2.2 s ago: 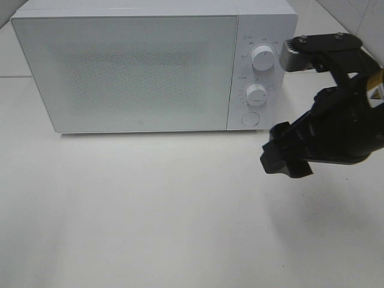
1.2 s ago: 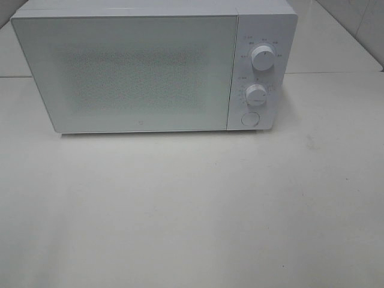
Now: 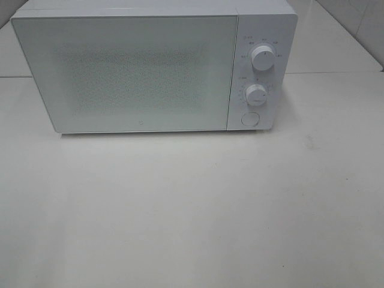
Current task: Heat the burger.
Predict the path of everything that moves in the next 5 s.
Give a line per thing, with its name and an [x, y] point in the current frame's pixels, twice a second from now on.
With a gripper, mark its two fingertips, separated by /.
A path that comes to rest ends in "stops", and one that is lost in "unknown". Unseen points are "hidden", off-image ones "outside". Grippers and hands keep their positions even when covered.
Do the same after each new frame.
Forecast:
right gripper: outside outside outside outside [347, 80]/[348, 74] [318, 97]/[319, 92] [300, 123]/[302, 120] [285, 144]/[287, 141] [277, 150]/[278, 146] [276, 149]/[277, 145] [275, 148]/[275, 145]

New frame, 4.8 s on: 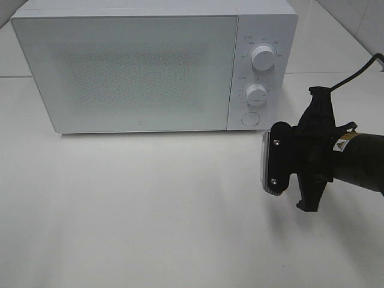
white microwave door: [128, 74] [128, 74] [128, 74] [128, 74] [128, 74] [128, 74] [128, 74] [128, 74] [128, 74] [119, 92] [104, 114]
right gripper: [275, 148]/[275, 145] [273, 148]/[273, 144] [271, 145]/[272, 144] [269, 142]/[272, 143] [264, 137]/[267, 139] [258, 131]/[260, 133] [252, 125]/[253, 127] [249, 121]/[249, 124] [247, 119]/[247, 122] stops

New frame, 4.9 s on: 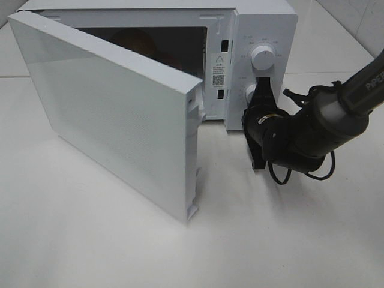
white microwave door: [110, 110] [65, 137] [40, 150] [35, 152] stops
pink plate: [134, 78] [134, 78] [134, 78] [134, 78] [134, 78] [134, 78] [134, 78] [135, 78] [138, 79] [141, 80] [141, 83]
burger: [131, 56] [131, 56] [131, 56] [131, 56] [131, 56] [131, 56] [131, 56] [132, 56] [136, 56] [140, 57] [139, 59]
right gripper: [247, 117]/[247, 120] [245, 120]/[246, 123] [238, 136]/[240, 139] [236, 137]/[239, 136] [223, 119]/[227, 115] [205, 122]/[206, 108] [187, 127]/[185, 102] [170, 130]/[166, 97] [164, 120]/[162, 98] [158, 111]/[157, 99] [154, 109]/[154, 102]

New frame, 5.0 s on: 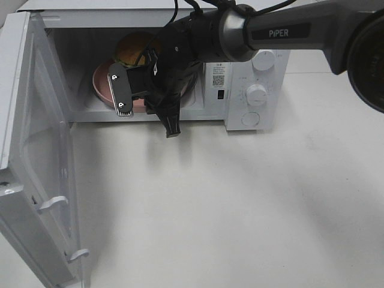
pink plate: [141, 83] [137, 94] [134, 108] [148, 114] [168, 128] [202, 141] [256, 143] [320, 142] [383, 140] hidden hidden
burger: [139, 59] [134, 68] [129, 80] [141, 88] [162, 98] [193, 106] [247, 108] [316, 107] [383, 106] hidden hidden
right gripper: [154, 109]/[154, 102] [154, 122]/[152, 114] [156, 134]/[154, 127] [175, 139]/[173, 132] [204, 153]/[201, 146] [245, 171]/[243, 164] outside outside outside outside outside

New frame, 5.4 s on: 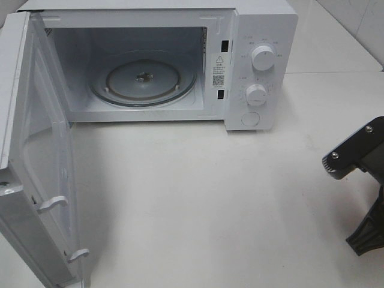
pink plate: hidden [383, 183] [383, 194] [383, 205] stops
right gripper: [383, 195]/[383, 188] [374, 202]/[372, 194] [367, 223]/[364, 216] [365, 241]/[354, 221] [367, 244]/[344, 204] outside outside outside outside outside outside

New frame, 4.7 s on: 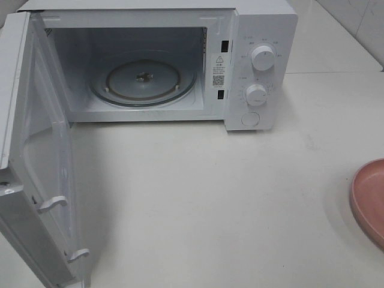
white microwave door: [35, 152] [35, 152] [35, 152] [35, 152] [35, 152] [67, 141] [114, 107] [126, 83] [129, 76] stops
left gripper: outside outside outside outside outside [30, 110]/[33, 116] [91, 89]/[93, 95] [136, 71]/[139, 75] [181, 59]/[184, 63] [203, 56]/[206, 59] [208, 55]/[212, 58]

